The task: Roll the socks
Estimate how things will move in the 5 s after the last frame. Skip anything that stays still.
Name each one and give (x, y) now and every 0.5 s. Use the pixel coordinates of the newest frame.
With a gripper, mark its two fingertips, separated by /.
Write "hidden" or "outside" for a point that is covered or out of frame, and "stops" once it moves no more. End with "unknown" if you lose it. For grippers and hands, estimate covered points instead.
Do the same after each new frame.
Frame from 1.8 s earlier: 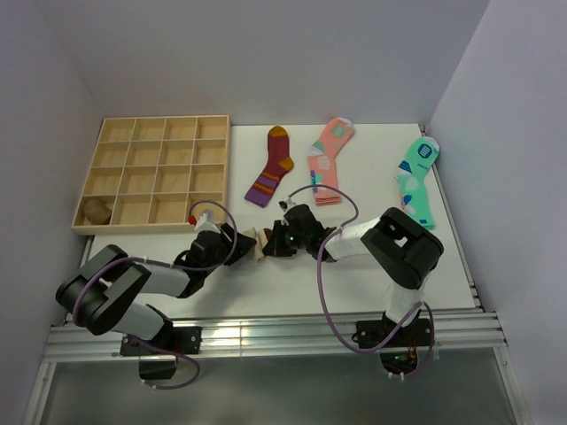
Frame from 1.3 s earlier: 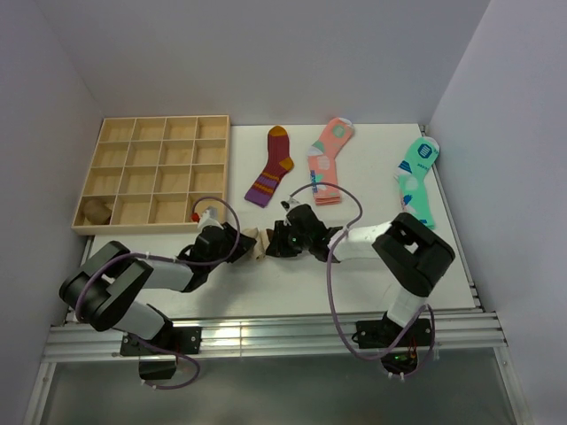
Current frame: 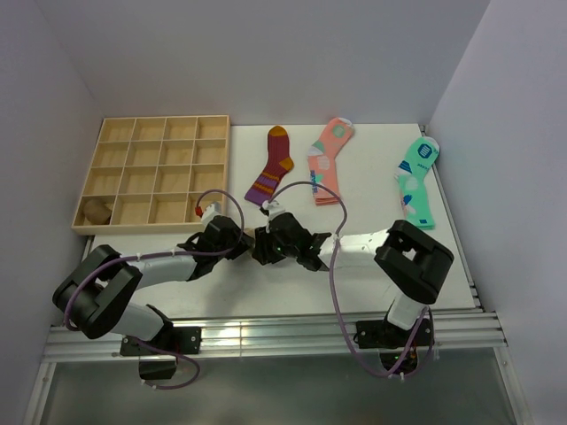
cream and brown sock: (253, 243) (257, 243) (257, 242) (257, 241) (256, 241) (254, 241) (253, 241) (257, 238) (261, 237) stops
robot's left gripper: (248, 244)/(253, 240) (243, 246)/(255, 238) (240, 248)/(255, 238) (248, 243)/(257, 237) (251, 241)/(256, 238) (250, 242)/(255, 239) (250, 242)/(255, 239) (242, 249)/(258, 238) (246, 245)/(261, 237) (255, 238)/(268, 231) (260, 237)/(266, 234)
robot's right gripper: (253, 255)/(262, 251) (263, 251)/(263, 251) (265, 252)/(265, 252) (265, 251)/(265, 251) (264, 249)/(272, 247) (254, 249)/(266, 242) (258, 250)/(259, 249) (266, 244)/(266, 244) (269, 245)/(269, 245) (270, 244)/(270, 244) (270, 244)/(275, 245)

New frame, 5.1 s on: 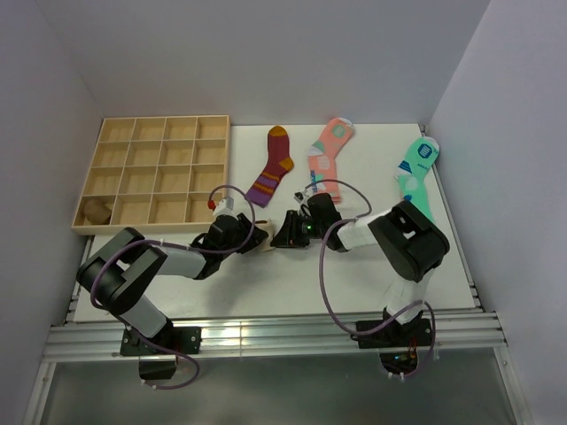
cream and brown sock: (263, 236) (263, 236) (263, 236) (263, 236) (263, 236) (263, 235) (263, 234) (248, 223) (211, 203) (183, 205) (154, 206)
robot's left gripper: (260, 237)/(266, 234) (260, 237)/(266, 234) (260, 237)/(266, 234) (260, 237)/(266, 234) (257, 239)/(266, 234) (258, 238)/(272, 233) (266, 233)/(267, 233) (253, 227)/(256, 226) (193, 194)/(197, 191) (137, 204)/(139, 200) (132, 207)/(134, 203)
robot's right gripper: (271, 243)/(276, 244) (278, 232)/(278, 232) (273, 237)/(277, 237) (270, 237)/(274, 237) (269, 237)/(269, 237) (270, 240)/(270, 240) (270, 238)/(273, 238) (290, 214)/(304, 213) (328, 208)/(356, 207) (332, 211)/(362, 210) (332, 212)/(362, 210)

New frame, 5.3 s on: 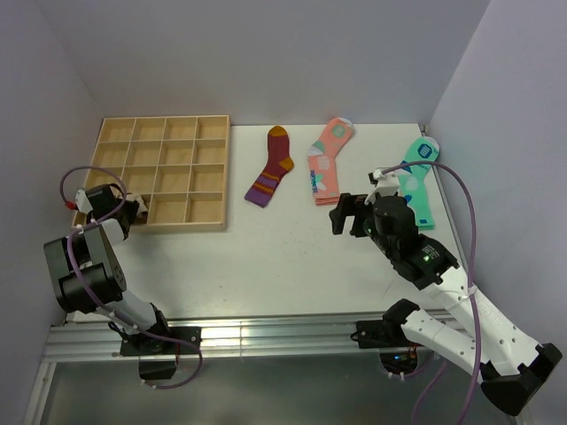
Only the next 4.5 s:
robot's left gripper: (134, 208)/(135, 204) (135, 212)/(136, 208) (131, 216)/(134, 201) (126, 221)/(132, 201) (124, 213)/(129, 197) (123, 219)/(129, 200) (92, 196)/(105, 170) (87, 224)/(116, 202) (87, 243)/(116, 219) unknown
robot's right gripper: (332, 212)/(362, 210) (332, 212)/(362, 210) (332, 212)/(363, 210) (335, 210)/(366, 208) (336, 210)/(366, 208) (337, 212)/(367, 210) (369, 204)/(402, 207) (428, 225)/(459, 234) (432, 229)/(463, 238) unknown

